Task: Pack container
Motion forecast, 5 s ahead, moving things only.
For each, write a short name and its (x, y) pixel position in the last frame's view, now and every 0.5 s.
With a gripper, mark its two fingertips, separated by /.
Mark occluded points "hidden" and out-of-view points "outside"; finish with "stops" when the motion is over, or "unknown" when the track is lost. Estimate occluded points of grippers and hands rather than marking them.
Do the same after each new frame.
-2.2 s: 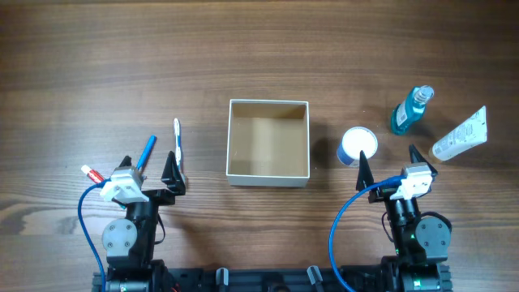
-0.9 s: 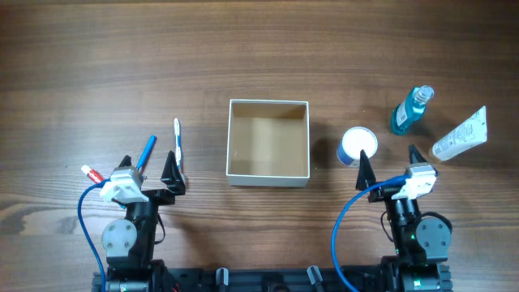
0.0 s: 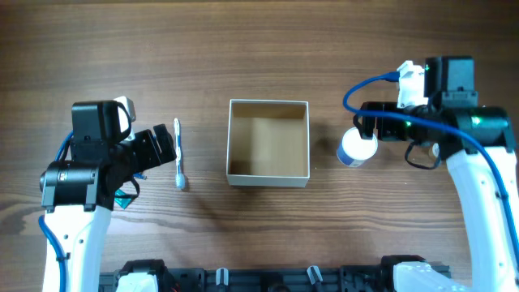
blue jar with white lid: (357, 147) (357, 147) (355, 147) (354, 147) (354, 148) hidden hidden (253, 122) stops
robot's right gripper: (357, 120)/(399, 121) (342, 139)/(382, 140) (336, 139)/(374, 142) (334, 141)/(372, 144) (339, 142)/(368, 145) (341, 117)/(376, 117) (243, 118)/(273, 107) (235, 119)/(264, 109) (234, 120)/(265, 108) (406, 69)/(452, 84) (392, 96)/(431, 109)

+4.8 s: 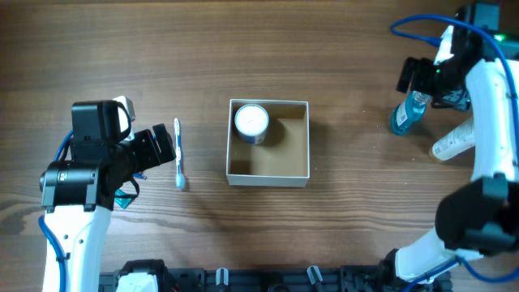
teal mouthwash bottle: (410, 110) (409, 110) (401, 104) (322, 107) (283, 118) (278, 121) stops
white lotion tube: (461, 136) (461, 136) (461, 136) (461, 136) (461, 136) (461, 136) (461, 137) (461, 137) (460, 138) (458, 140) (410, 124)
robot's right gripper: (398, 89)/(438, 102) (397, 108)/(420, 115) (403, 110)/(417, 114) (312, 116)/(328, 114) (275, 121)/(289, 121) (267, 123)/(294, 122) (329, 67)/(377, 70) (462, 100)/(506, 121) (457, 121)/(470, 127) (460, 130)/(471, 135) (452, 122)/(454, 123)

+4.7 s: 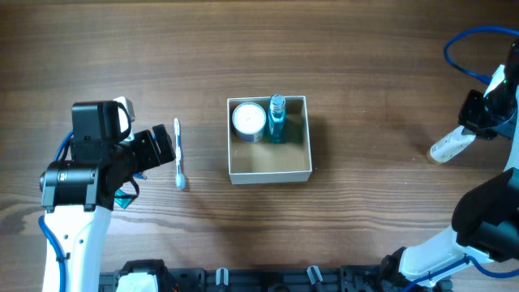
white lotion tube: (457, 141) (370, 110) (316, 98) (303, 105) (297, 106) (295, 105) stops
robot's left gripper: (126, 153)/(169, 140) (126, 153)/(169, 140) (126, 153)/(169, 140) (126, 153)/(169, 140) (126, 153)/(169, 140) (126, 153)/(169, 140) (126, 153)/(169, 140) (132, 133)/(176, 119) (159, 149)/(196, 138) (169, 159)/(194, 152) (184, 160)/(184, 160)
robot's right gripper: (466, 133)/(468, 134) (402, 96)/(405, 96) (319, 95)/(322, 95) (307, 100)/(309, 100) (295, 101)/(309, 100) (282, 83)/(305, 79) (401, 51)/(443, 68) (389, 153)/(431, 169) stops

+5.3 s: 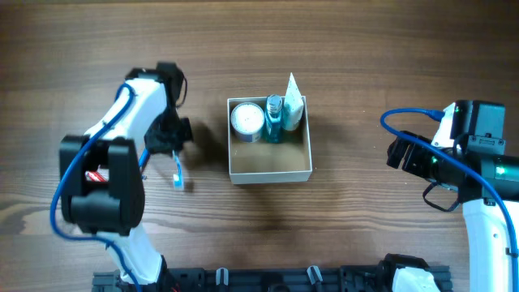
blue and white toothbrush: (175, 154) (213, 114) hidden (266, 152) stops
robot's left gripper: (175, 153)/(175, 153) (255, 124)/(255, 125) (279, 149)/(279, 149) (261, 144)/(270, 157) (160, 105)/(199, 112) (122, 152)/(152, 143) (137, 159)/(165, 151) (150, 163)/(156, 161) (158, 144)/(158, 144) (265, 142)/(266, 142) (270, 154)/(274, 160)
robot's right gripper: (391, 150)/(433, 166) (423, 149)/(459, 177) stops

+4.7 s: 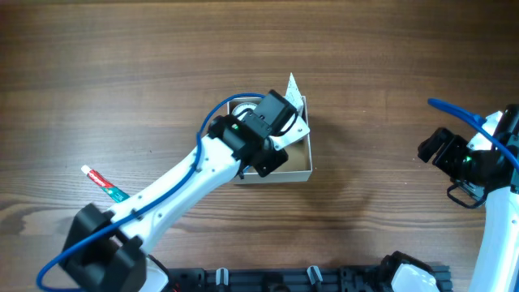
red and green toothpaste tube: (108, 187) (108, 187) (108, 187) (108, 187) (109, 185) (114, 181) hidden (264, 148) stops
robot's left gripper: (272, 152)/(273, 152) (257, 147)/(268, 163) (62, 154)/(101, 124) (91, 199)/(113, 167) (103, 189)/(109, 181) (120, 171)/(121, 170) (238, 128)/(238, 128) (269, 141)/(269, 141) (263, 134)/(275, 153) (139, 91)/(184, 93) (128, 106)/(174, 101)
robot's right gripper: (421, 147)/(457, 174) (421, 147)/(457, 174) (421, 147)/(457, 174) (421, 147)/(457, 174) (421, 147)/(457, 174) (421, 147)/(457, 174) (421, 146)/(457, 173) (421, 146)/(457, 174) (422, 146)/(457, 172) (362, 102)/(405, 103) (376, 94)/(420, 100)

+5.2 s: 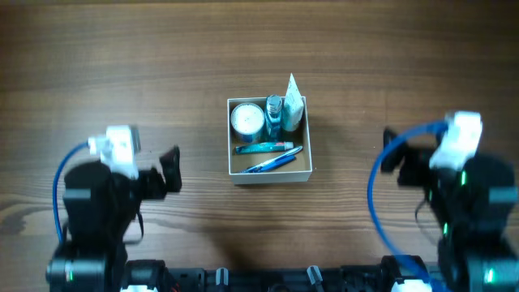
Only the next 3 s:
robot's left gripper: (130, 150)/(176, 149) (130, 161)/(177, 162) (130, 162)/(177, 162) (131, 162)/(177, 162) (129, 176)/(176, 175) (133, 155)/(177, 155) (133, 155)/(177, 155)
robot's right gripper: (387, 133)/(435, 137) (378, 171)/(418, 180) (365, 150)/(408, 144) stops

